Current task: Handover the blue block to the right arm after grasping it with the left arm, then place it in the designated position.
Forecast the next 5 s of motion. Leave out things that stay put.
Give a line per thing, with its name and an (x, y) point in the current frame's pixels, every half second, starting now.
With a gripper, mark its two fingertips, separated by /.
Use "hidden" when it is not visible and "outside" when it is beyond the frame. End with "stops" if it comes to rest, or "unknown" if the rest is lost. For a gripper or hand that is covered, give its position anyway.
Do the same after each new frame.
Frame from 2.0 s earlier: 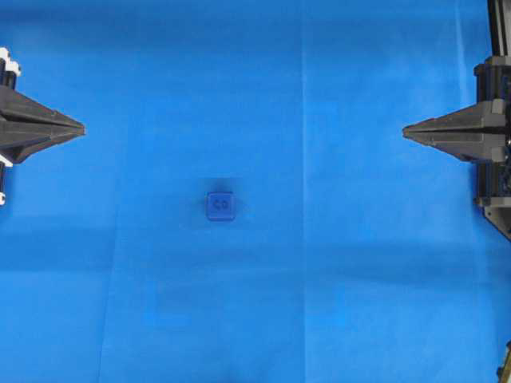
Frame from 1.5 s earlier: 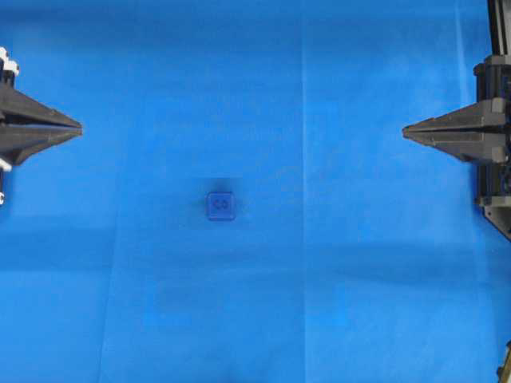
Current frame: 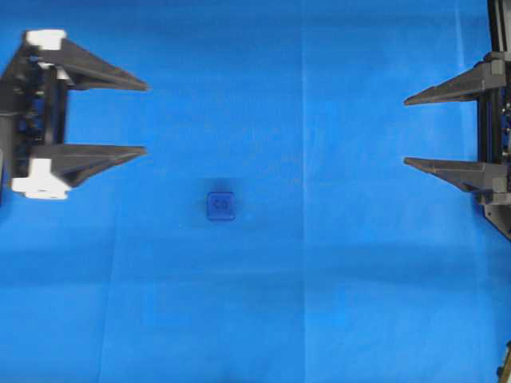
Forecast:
robot's left gripper: (150, 79)/(143, 158) (228, 96)/(225, 171) (237, 113)/(236, 183) (235, 140)/(231, 209) (238, 144)/(234, 212) (237, 146)/(234, 213) (237, 146)/(234, 214) (233, 162)/(232, 225) (230, 178)/(231, 234) (231, 191)/(232, 243) (231, 195)/(231, 244)
robot's right gripper: (415, 168)/(410, 93) (415, 166)/(410, 91) (414, 166)/(409, 92) (412, 167)/(408, 94) (410, 168)/(406, 95) (410, 167)/(406, 94) (410, 167)/(406, 94) (407, 167)/(403, 94) (405, 166)/(401, 93) stops

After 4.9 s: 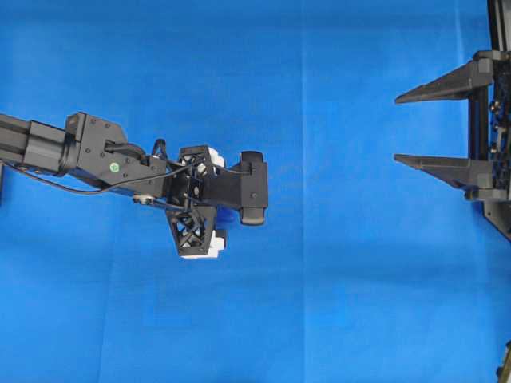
blue block: (221, 206) (221, 206) (218, 203) (213, 197) (208, 186) (203, 173) (202, 172) (202, 172) (206, 172) (205, 163) (193, 150)
robot's left gripper: (230, 194)/(230, 244) (229, 204)/(229, 231) (226, 202)/(227, 228) (223, 193)/(223, 222) (221, 178)/(221, 211) (215, 163)/(214, 199) (214, 162)/(214, 198) (214, 162)/(213, 198) (219, 161)/(219, 197) (228, 156)/(225, 193) (200, 126)/(196, 167)

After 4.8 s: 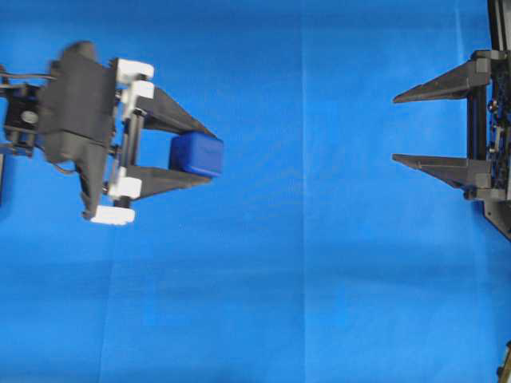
blue block: (196, 154) (188, 145) (180, 136) (172, 127) (172, 127) (172, 126) (172, 126) stops
robot's left gripper: (214, 141)/(210, 181) (191, 115)/(187, 158) (189, 113)/(185, 155) (188, 110)/(184, 153) (188, 110)/(184, 152) stops
robot's right gripper: (400, 164)/(398, 92) (400, 165)/(397, 93) (400, 164)/(399, 89) (405, 157)/(413, 76) (399, 158)/(417, 104) (397, 166)/(414, 118) (397, 167)/(414, 120) (397, 167)/(414, 120) (396, 168)/(412, 121) (373, 172)/(382, 126) (294, 171)/(287, 125)

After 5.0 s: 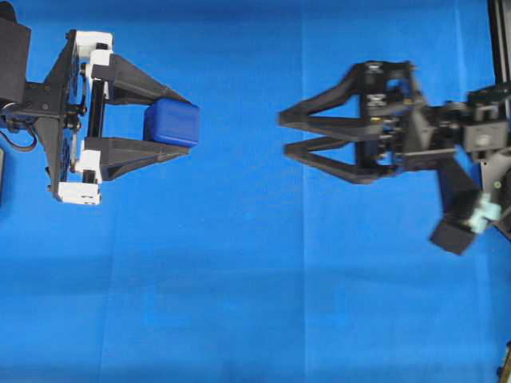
blue block: (172, 122) (171, 122) (170, 122) (169, 121) (169, 120) (169, 118) (193, 119) (253, 116) (280, 118) (291, 116) (302, 110)
robot's left gripper: (187, 106)/(184, 148) (187, 106)/(184, 148) (186, 105)/(183, 147) (186, 104)/(183, 146) (185, 104)/(182, 146) (186, 89)/(181, 167) stops
robot's right gripper: (293, 171)/(285, 125) (207, 165)/(188, 119) (168, 161)/(144, 117) (164, 147)/(149, 121) (163, 143)/(148, 116) (163, 141)/(147, 112) (179, 140)/(164, 111) (246, 137)/(238, 106) (273, 140)/(267, 105) (278, 146)/(275, 96) (289, 137)/(290, 90)

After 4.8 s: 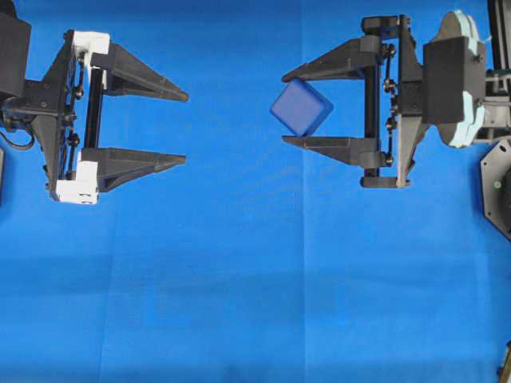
blue block: (301, 108) (303, 113) (303, 117) (304, 119) (309, 126) (318, 138) (327, 150) (304, 169) (263, 183) (232, 191) (218, 199)
robot's right gripper: (286, 135)/(287, 88) (289, 141)/(289, 94) (289, 144)/(290, 96) (290, 146)/(290, 99) (294, 154)/(294, 108) (309, 175)/(311, 133) (315, 178)/(317, 137) (295, 190)/(298, 151) (245, 205)/(247, 171) (217, 216)/(219, 186) (205, 220)/(208, 191)

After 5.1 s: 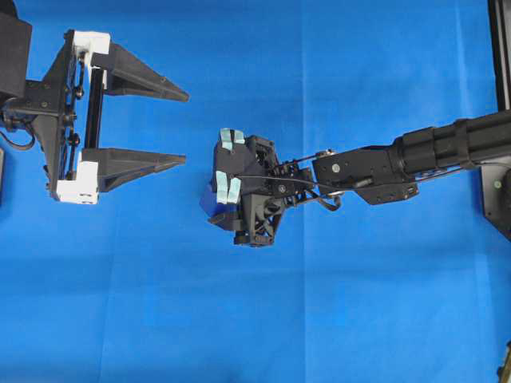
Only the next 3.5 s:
blue block: (217, 199) (218, 202) (233, 203) (242, 205) stops
robot's right gripper: (205, 221)/(208, 193) (205, 225)/(209, 196) (205, 232)/(211, 191) (211, 226)/(217, 184) (236, 203)/(243, 155) (275, 171)/(283, 116) (314, 151)/(322, 92) (326, 147)/(334, 87)

